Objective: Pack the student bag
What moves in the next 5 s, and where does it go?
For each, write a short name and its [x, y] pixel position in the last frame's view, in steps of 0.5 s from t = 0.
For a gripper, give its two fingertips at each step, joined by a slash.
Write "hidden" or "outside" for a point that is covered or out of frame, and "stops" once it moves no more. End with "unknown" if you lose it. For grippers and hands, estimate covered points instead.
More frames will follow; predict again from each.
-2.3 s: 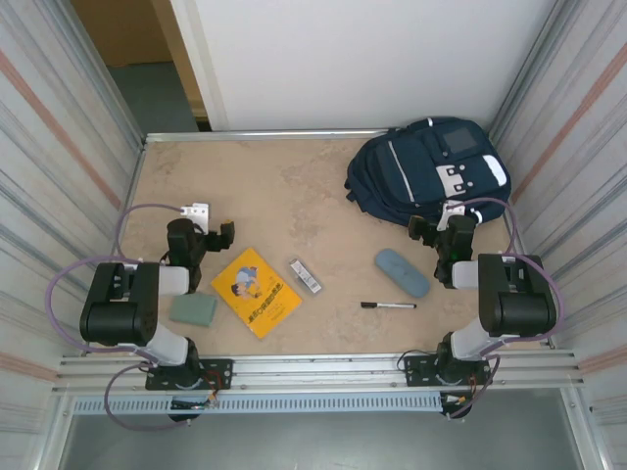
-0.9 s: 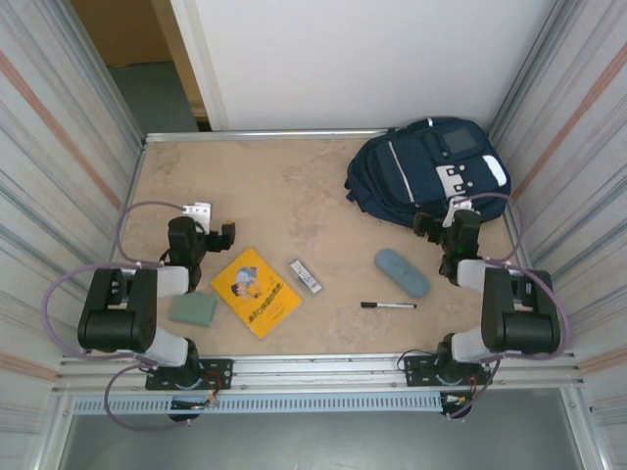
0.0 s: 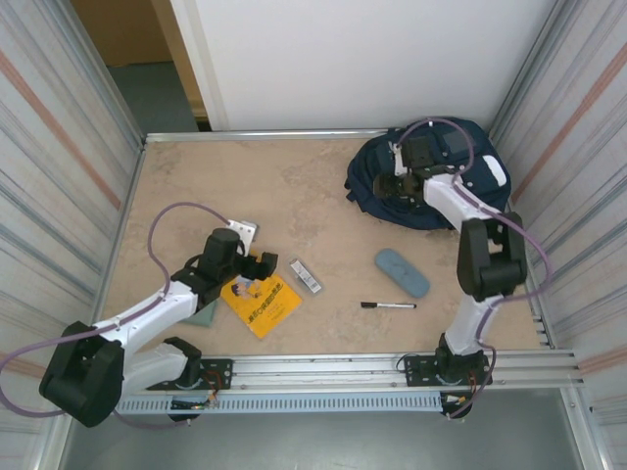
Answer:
navy backpack: [427, 173] [427, 173] [374, 175] [338, 179] [323, 180] [323, 180] [319, 176] [311, 169] stops
left gripper: [276, 257]/[270, 274] [280, 258]/[274, 276] [282, 260]/[276, 278] [282, 255]/[278, 273] [274, 226]/[277, 242] [269, 208]/[277, 222] [265, 194]/[271, 205] [261, 162]/[265, 171] stops
right gripper: [375, 194]/[376, 177] [380, 197]/[377, 189] [345, 199]/[341, 193] [336, 204]/[330, 194] [355, 220]/[352, 204] [367, 232]/[365, 215] [356, 231]/[353, 214] [347, 230]/[344, 214] [349, 224]/[347, 212] [351, 227]/[349, 214] [354, 230]/[351, 216]

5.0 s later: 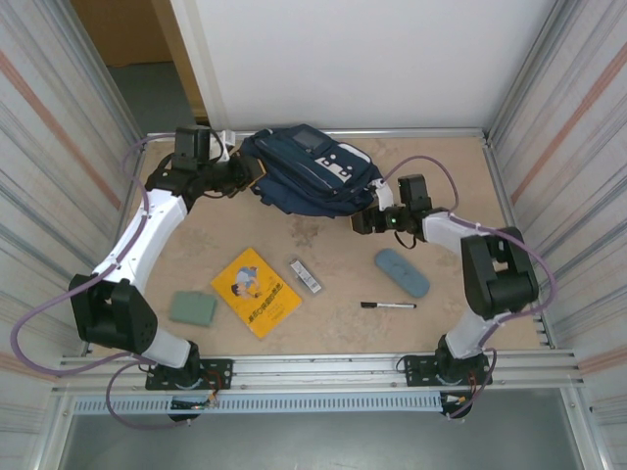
navy backpack: [309, 170] [306, 170] [308, 172] [320, 177] [345, 186] stops
left gripper: [260, 163]/[264, 172] [258, 159]/[263, 169] [263, 161]/[267, 170] [273, 169]/[277, 179] [292, 191]/[297, 200] [313, 212]/[314, 222] [334, 232]/[332, 245] [352, 248]/[348, 262] [354, 245]/[351, 259] [354, 242]/[349, 257] [348, 241]/[342, 257]
right gripper: [354, 230]/[351, 216] [351, 224]/[349, 214] [343, 226]/[342, 218] [334, 236]/[333, 226] [339, 245]/[338, 234] [352, 244]/[351, 230] [364, 242]/[363, 226] [375, 242]/[375, 224] [377, 243]/[378, 225] [380, 248]/[370, 227] [377, 248]/[361, 228]

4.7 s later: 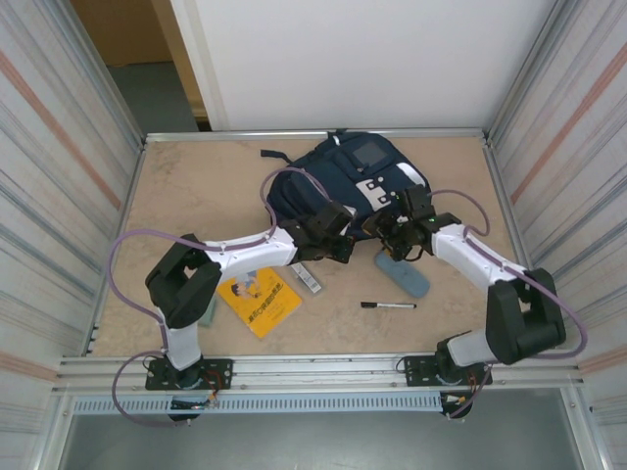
navy backpack: [348, 187] [349, 187] [356, 189] [361, 193] [364, 197] [364, 198] [364, 198] [365, 197] [365, 196] [365, 195] [369, 192]
left gripper: [354, 241]/[348, 257] [345, 241]/[339, 257] [329, 236]/[324, 249] [326, 235]/[322, 248] [336, 241]/[332, 253] [340, 243]/[337, 255] [343, 246]/[341, 257] [344, 245]/[342, 256] [342, 242]/[340, 253] [340, 239]/[338, 250] [342, 236]/[339, 245]
right gripper: [383, 252]/[364, 228] [373, 246]/[358, 228] [384, 239]/[370, 222] [380, 238]/[371, 220] [358, 240]/[357, 223] [359, 239]/[359, 222] [365, 236]/[365, 219] [367, 235]/[367, 219] [361, 239]/[362, 223] [356, 242]/[357, 226] [349, 249]/[346, 238]

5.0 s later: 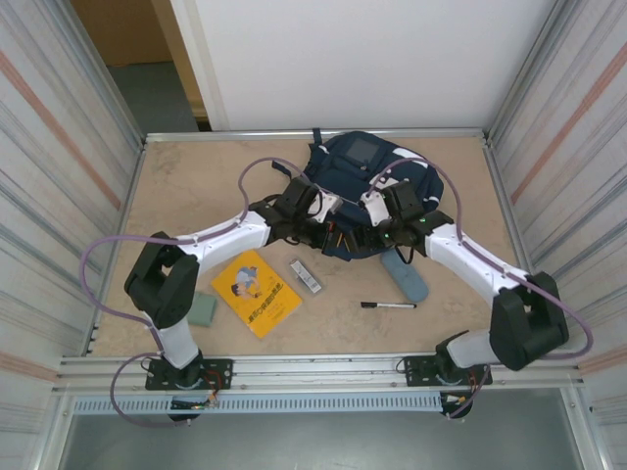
navy backpack: [369, 192] [368, 189] [365, 189] [362, 190] [364, 194] [370, 198] [366, 199] [364, 202] [363, 206] [363, 210] [352, 211]
left gripper: [342, 236]/[339, 245] [336, 230]/[333, 238] [323, 222]/[320, 231] [302, 211]/[301, 220] [308, 217]/[307, 226] [330, 229]/[329, 237] [307, 217]/[307, 222] [296, 214]/[297, 218] [294, 219]/[294, 222] [291, 223]/[292, 226] [280, 218]/[280, 220]
right gripper: [349, 249]/[346, 238] [361, 239]/[357, 232] [356, 237]/[352, 230] [353, 234]/[350, 228] [361, 244]/[357, 238] [345, 251]/[341, 245] [341, 246]/[337, 241] [336, 246]/[334, 241] [332, 249]/[330, 244] [328, 252]/[326, 247] [328, 257]/[326, 252]

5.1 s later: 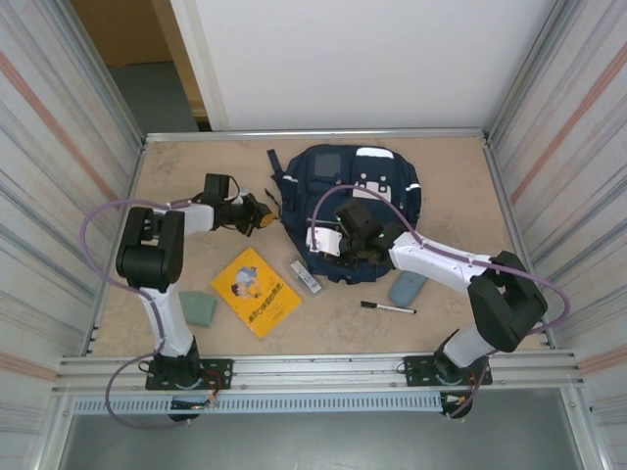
navy backpack: [349, 211] [341, 210] [339, 211] [339, 211] [339, 211] [339, 211] [339, 211] [339, 211] [337, 204] [336, 197] [339, 193]
left gripper: [277, 216]/[277, 218] [271, 203]/[271, 205] [252, 184]/[241, 202] [311, 237]/[305, 252] [299, 264]/[295, 281] [269, 285]/[267, 304] [268, 275]/[268, 293] [268, 266]/[269, 284] [276, 259]/[276, 277] [283, 252]/[283, 270] [281, 252]/[282, 269]
right gripper: [328, 258]/[326, 254] [343, 261]/[341, 256] [342, 251]/[334, 242] [388, 229]/[389, 213] [372, 242]/[372, 225] [341, 263]/[337, 248] [392, 243]/[376, 229] [390, 244]/[368, 222] [385, 220]/[368, 201] [379, 196]/[368, 179] [367, 194]/[361, 178]

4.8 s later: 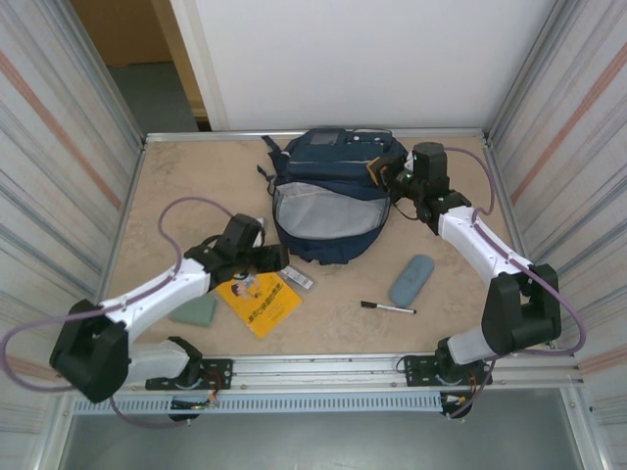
navy backpack: [335, 193] [344, 193] [354, 193] stops
left gripper: [287, 248]/[287, 265] [272, 258]/[273, 276] [257, 267]/[259, 286] [253, 282]/[235, 305] [252, 293]/[218, 318] [252, 292]/[218, 316] [252, 286]/[218, 311] [253, 283]/[219, 308] [249, 274]/[216, 300] [250, 275]/[217, 302] [259, 278]/[226, 304]
right gripper: [376, 182]/[368, 166] [353, 211]/[349, 195] [330, 240]/[330, 224] [303, 272]/[301, 258] [286, 290]/[281, 277] [282, 288]/[277, 275] [278, 287]/[273, 275] [282, 291]/[277, 278] [285, 292]/[280, 280] [282, 287]/[277, 275] [283, 280]/[279, 268]

